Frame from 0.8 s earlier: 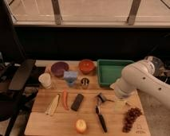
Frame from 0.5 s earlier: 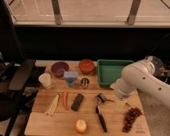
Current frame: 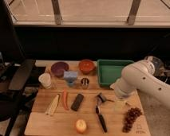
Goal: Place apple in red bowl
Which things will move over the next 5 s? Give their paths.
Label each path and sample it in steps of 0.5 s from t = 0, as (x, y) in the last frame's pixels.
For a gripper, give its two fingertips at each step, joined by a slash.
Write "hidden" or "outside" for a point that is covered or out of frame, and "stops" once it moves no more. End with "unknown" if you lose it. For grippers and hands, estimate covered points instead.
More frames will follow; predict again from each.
red-yellow apple: (81, 126) (81, 126) (81, 126) (81, 126) (81, 126) (81, 126) (81, 126) (81, 126) (81, 126) (83, 123) (88, 112)
robot's right gripper: (116, 110)/(111, 89) (116, 110)/(111, 89) (116, 110)/(111, 89) (116, 111)/(111, 89) (107, 117)/(97, 96) (92, 128)/(78, 108) (90, 130)/(75, 111) (86, 134)/(71, 116) (86, 134)/(72, 120) (83, 133)/(76, 125) (85, 119)/(85, 118)

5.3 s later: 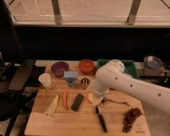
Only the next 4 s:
red-yellow apple: (93, 98) (94, 93) (93, 88) (91, 76) (88, 63) (88, 62) (85, 60) (86, 62) (87, 63)
robot's right gripper: (90, 103)/(89, 102) (92, 95)/(92, 94) (93, 92)/(92, 91) (90, 76)/(90, 75) (88, 64)/(88, 63) (88, 64)/(88, 63) (84, 61)/(84, 60) (83, 67)/(82, 62) (86, 70)/(84, 57)

